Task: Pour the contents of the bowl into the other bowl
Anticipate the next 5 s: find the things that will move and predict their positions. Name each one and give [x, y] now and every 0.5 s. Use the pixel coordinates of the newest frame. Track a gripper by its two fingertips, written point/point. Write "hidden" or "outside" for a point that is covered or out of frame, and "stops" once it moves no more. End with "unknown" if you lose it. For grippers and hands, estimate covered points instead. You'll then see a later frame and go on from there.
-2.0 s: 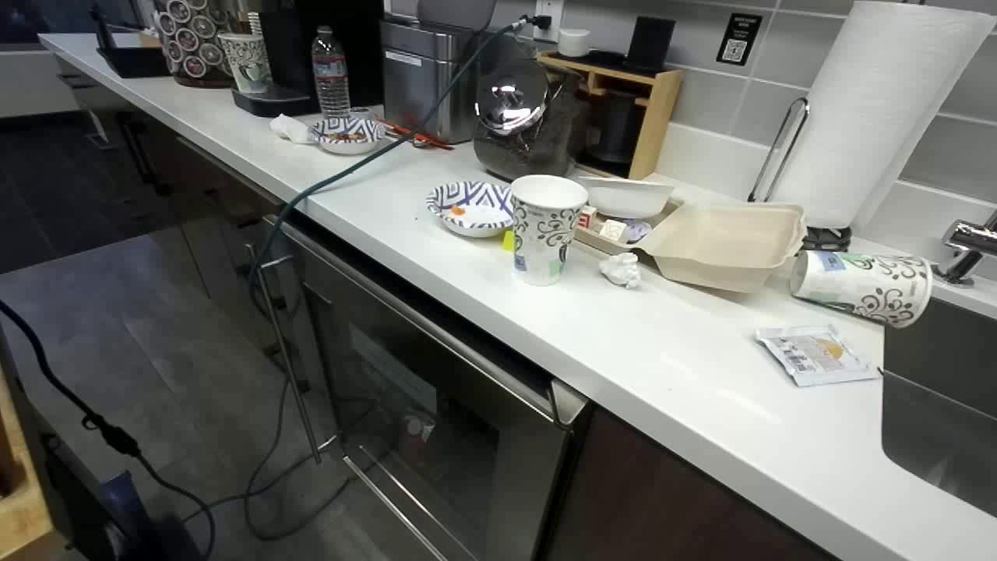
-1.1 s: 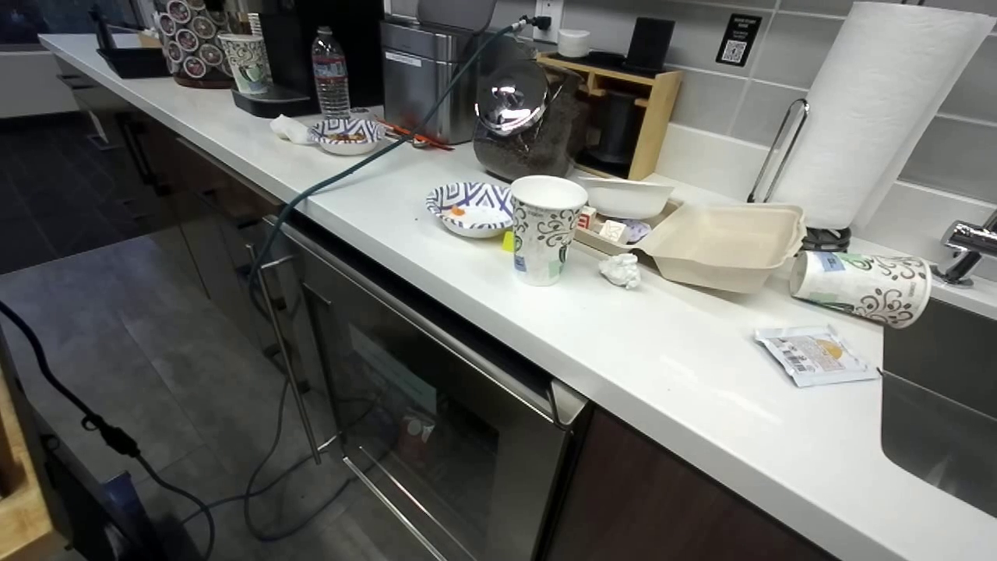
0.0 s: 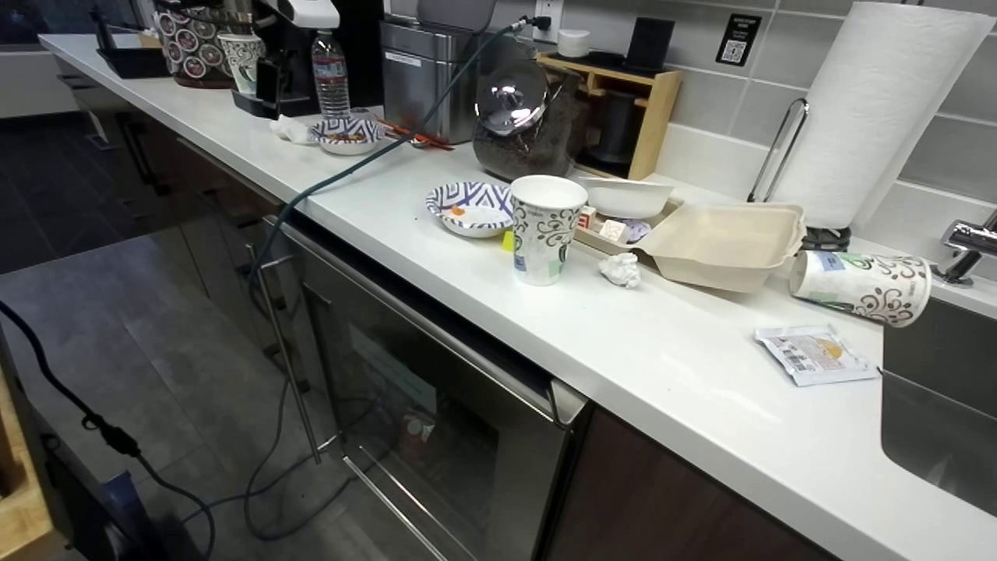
blue-patterned paper bowl: [349, 134] [349, 134] [349, 134] [349, 134] [349, 134] [349, 134] [349, 134] [347, 134] [346, 128] [339, 86] [385, 66]
brown and orange snack pieces: [349, 137] [349, 137] [349, 137] [349, 137] [349, 137] [349, 137] [349, 137] [347, 137] [346, 132] [339, 94] hidden
gripper: [272, 119]/[285, 95] [283, 125]/[298, 97] [311, 115]/[320, 75] [342, 119]/[337, 74] [357, 121]/[348, 76] [362, 139]/[354, 96] [357, 154]/[351, 117] [352, 148]/[350, 135] [349, 145]/[349, 144] [350, 115]/[350, 114] [377, 66]/[377, 65]

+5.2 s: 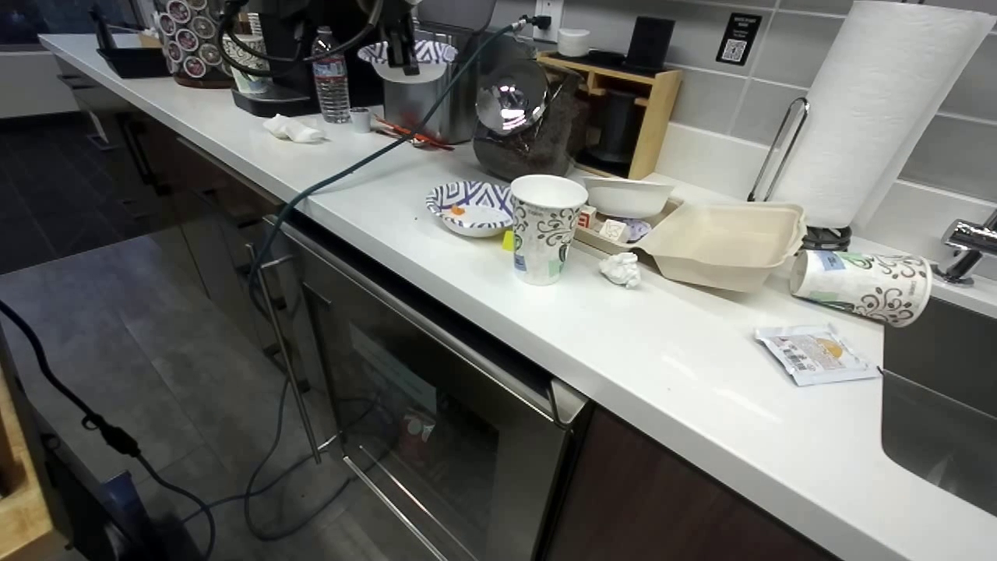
blue-patterned paper bowl: [408, 61] [461, 82] [500, 105] [524, 136] [528, 97] [524, 89] [518, 85] [519, 90] [522, 97] [522, 97] [523, 81]
gripper: [412, 75]/[412, 74] [455, 95]/[455, 93] [496, 114]/[496, 113] [525, 141]/[525, 139] [537, 91]/[537, 90] [531, 83]/[530, 82] [522, 76]/[522, 75] [525, 83]/[524, 83] [527, 80]/[526, 80] [523, 80]/[522, 80] [523, 49]/[522, 50]

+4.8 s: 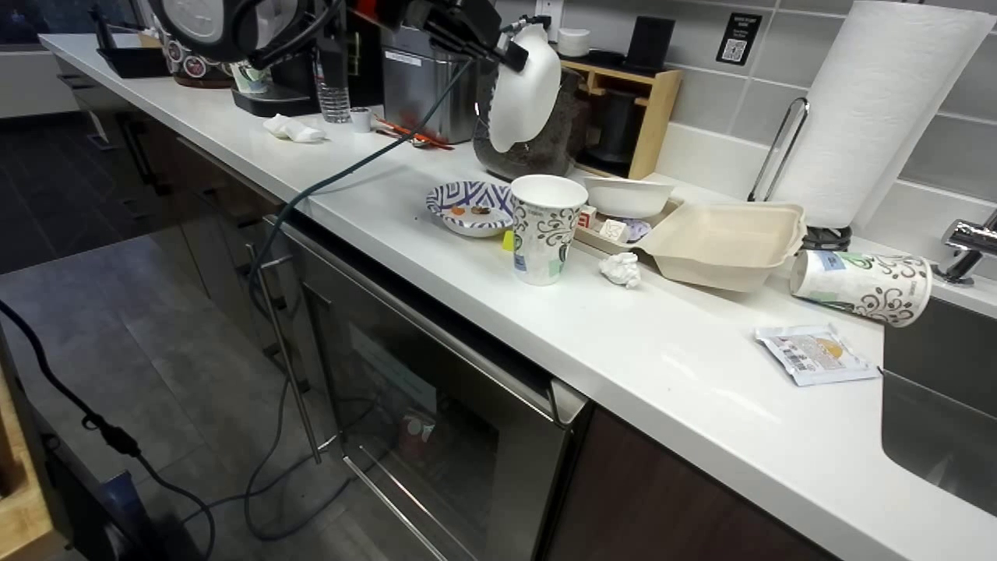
blue-patterned paper bowl: [522, 87] [525, 73] [525, 47] [517, 40] [516, 63] [488, 83] [441, 97] [394, 111] [298, 72] [306, 68] [309, 90]
gripper: [523, 61]/[522, 62] [523, 40]/[522, 41] [519, 16]/[518, 17] [509, 6]/[508, 8] [507, 15]/[507, 16] [511, 108]/[510, 108] [469, 122]/[468, 122] [420, 113]/[419, 112] [320, 85]/[319, 83] [313, 75]/[312, 74] [315, 108]/[315, 106]

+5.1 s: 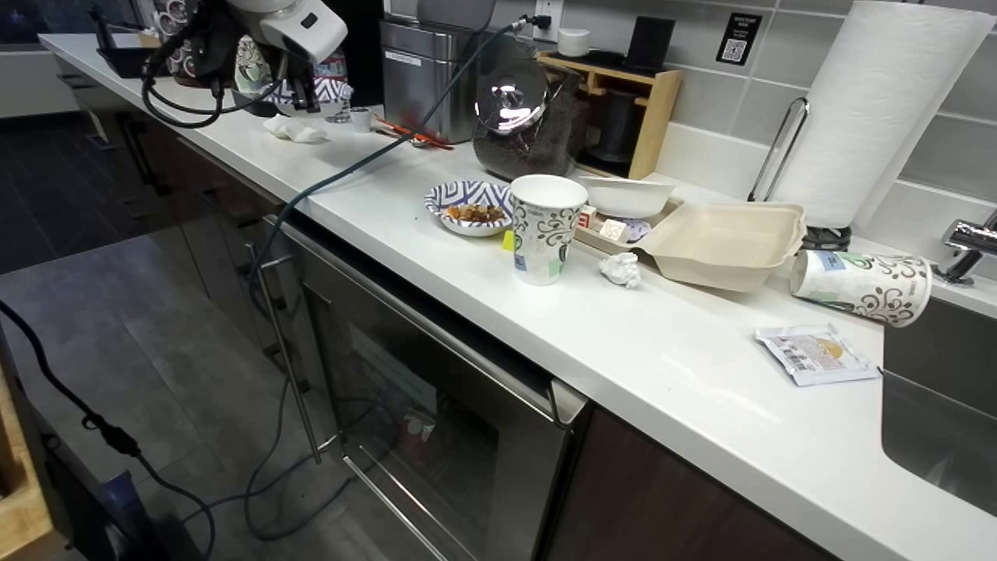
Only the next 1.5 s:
blue-patterned paper bowl: [308, 97] [323, 119] [344, 136] [354, 142]
gripper: [312, 112]/[312, 111] [323, 137]/[323, 136] [354, 152]/[354, 150] [350, 163]/[343, 138]

